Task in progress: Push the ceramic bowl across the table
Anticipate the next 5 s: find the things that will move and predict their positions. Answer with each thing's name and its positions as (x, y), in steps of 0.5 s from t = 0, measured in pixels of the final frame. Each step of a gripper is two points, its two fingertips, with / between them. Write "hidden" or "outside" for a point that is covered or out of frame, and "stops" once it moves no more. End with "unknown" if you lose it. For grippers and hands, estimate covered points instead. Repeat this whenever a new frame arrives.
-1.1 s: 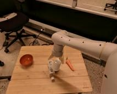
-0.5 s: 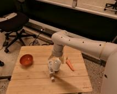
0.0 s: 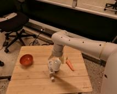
robot's right gripper: (61, 63)/(48, 60) (61, 63)/(48, 60) (61, 63)/(48, 60) (61, 63)/(48, 60) (57, 50)/(44, 45) (41, 38)/(26, 36) (30, 39)/(15, 39) (28, 43)/(14, 45) (29, 47)/(16, 49) (28, 51)/(15, 53) (29, 54)/(17, 57)

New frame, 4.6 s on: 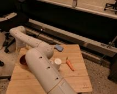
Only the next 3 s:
red-brown ceramic bowl: (26, 60) (26, 60) (26, 61) (28, 64) (31, 69) (34, 74) (37, 79)
robot's right gripper: (28, 52)/(15, 54) (29, 55)/(17, 57) (30, 56)/(18, 59) (33, 59)/(20, 63) (35, 64)/(22, 69) (39, 69)/(26, 74) (43, 75)/(29, 80)

